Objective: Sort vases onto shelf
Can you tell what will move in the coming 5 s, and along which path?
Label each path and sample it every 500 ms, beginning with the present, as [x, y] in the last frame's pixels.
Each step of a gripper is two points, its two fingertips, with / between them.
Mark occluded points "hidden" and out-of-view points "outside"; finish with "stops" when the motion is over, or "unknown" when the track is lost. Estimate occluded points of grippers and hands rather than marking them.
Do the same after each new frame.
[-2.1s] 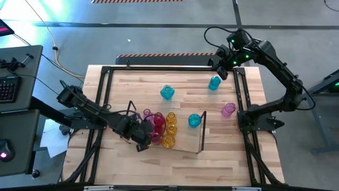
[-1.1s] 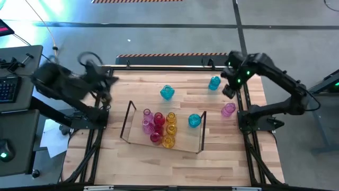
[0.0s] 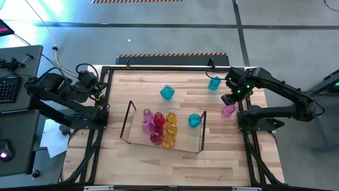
pink glass vase: [228, 110] [229, 112] [228, 111] [217, 104] [203, 95] [186, 93] [162, 115] [140, 134] [132, 135] [136, 135] [139, 136]
robot's left gripper: [108, 84]/[108, 84] [109, 84]/[109, 84] [109, 84]/[109, 84] [109, 84]/[109, 84] [109, 84]/[109, 84] [109, 84]/[109, 84] [107, 85]/[107, 85] [114, 93]/[114, 94] [117, 106]/[117, 106] [118, 126]/[118, 126] [126, 136]/[126, 136]
robot's right gripper: [227, 104]/[231, 102] [228, 108]/[233, 107] [227, 109]/[230, 107] [229, 108]/[229, 108] [226, 94]/[226, 94] [191, 90]/[191, 90] [152, 110]/[152, 110] [153, 127]/[153, 127] [140, 133]/[140, 133] [144, 135]/[144, 135] [145, 135]/[145, 135]

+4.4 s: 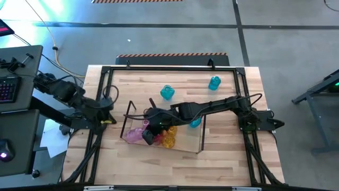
pink glass vase: [135, 135] [139, 135] [141, 137] [141, 137] [142, 137] stops
robot's left gripper: [116, 123]/[116, 123] [124, 135]/[124, 135] [132, 140]/[132, 140] [135, 139]/[135, 139] [136, 144]/[136, 144] [134, 142]/[134, 142] [135, 141]/[135, 141] stops

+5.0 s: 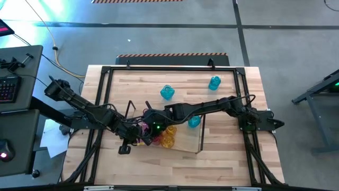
robot's left gripper: [137, 143]/[137, 143] [137, 143]/[137, 143] [137, 142]/[137, 142] [134, 129]/[134, 129] [124, 98]/[124, 98] [119, 83]/[119, 83] stops
robot's right gripper: [143, 139]/[144, 138] [142, 138]/[144, 136] [141, 137]/[142, 136] [142, 122]/[144, 119] [167, 99]/[169, 97] [172, 78]/[174, 76] [177, 78]/[179, 76] [166, 88]/[168, 86] [166, 92]/[168, 91] [169, 92]/[169, 92] [172, 92]/[172, 92]

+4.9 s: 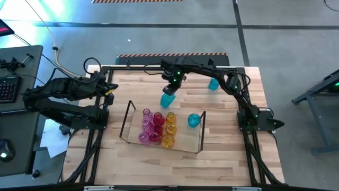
square teal glass vase: [168, 99] [179, 90] [183, 98] [181, 115] [183, 126] [195, 133] [198, 133] [194, 136] [195, 138] [197, 137] [198, 137]
robot's right gripper: [171, 93]/[171, 93] [180, 83]/[181, 83] [188, 92]/[188, 91] [187, 112]/[188, 112] [184, 120]/[185, 120] [200, 128]/[201, 127] [201, 128]/[201, 127] [197, 131]/[197, 131] [197, 135]/[198, 134] [198, 131]/[198, 130] [199, 131]/[199, 130]

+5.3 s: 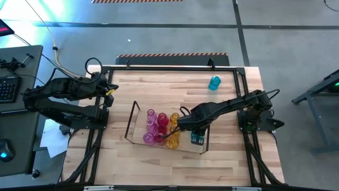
robot's right gripper: [198, 132]/[199, 129] [199, 134]/[200, 131] [199, 132]/[200, 128] [198, 128]/[199, 124] [192, 91]/[195, 88] [206, 71]/[208, 69] [217, 82]/[219, 81] [217, 77]/[220, 76] [216, 79]/[219, 78] [216, 80]/[217, 79] [214, 77]/[214, 77]

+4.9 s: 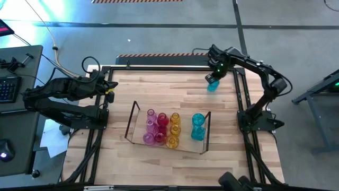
cylindrical teal glass vase: [213, 84] [198, 78] [185, 100] [182, 137] [190, 147] [193, 149] [190, 146] [189, 143] hidden hidden hidden
robot's right gripper: [216, 80]/[216, 80] [203, 75]/[203, 74] [191, 95]/[191, 95] [188, 133]/[188, 133] [202, 145]/[202, 145] [199, 148]/[199, 148] [196, 148]/[196, 148] [195, 146]/[195, 146] [195, 144]/[196, 144] stops

